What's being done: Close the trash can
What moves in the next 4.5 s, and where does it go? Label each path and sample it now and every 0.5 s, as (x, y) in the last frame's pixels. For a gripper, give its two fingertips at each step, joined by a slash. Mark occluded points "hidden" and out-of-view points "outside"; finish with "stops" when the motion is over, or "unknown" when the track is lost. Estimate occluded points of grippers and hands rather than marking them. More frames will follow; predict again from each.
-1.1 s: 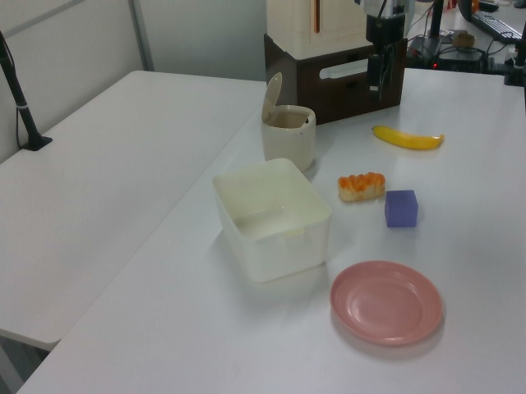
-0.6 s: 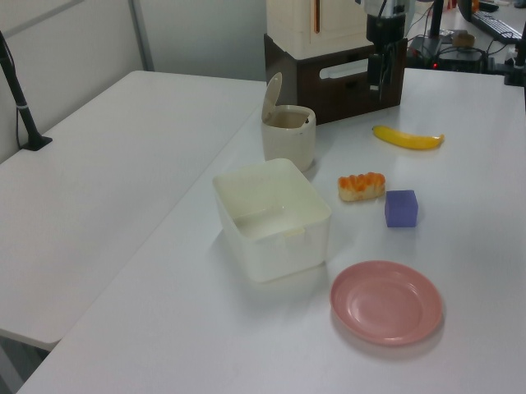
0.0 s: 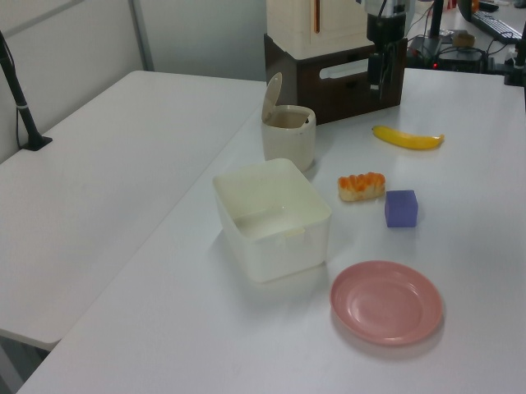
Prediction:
gripper: (386, 83)/(375, 98) (382, 92)/(378, 98) (340, 84)/(338, 86) (283, 54)/(281, 55) (264, 65)/(262, 66) (283, 78)/(281, 80) (306, 107)/(305, 108) (306, 117)/(305, 118) (307, 103)/(302, 111) (340, 89)/(329, 103)

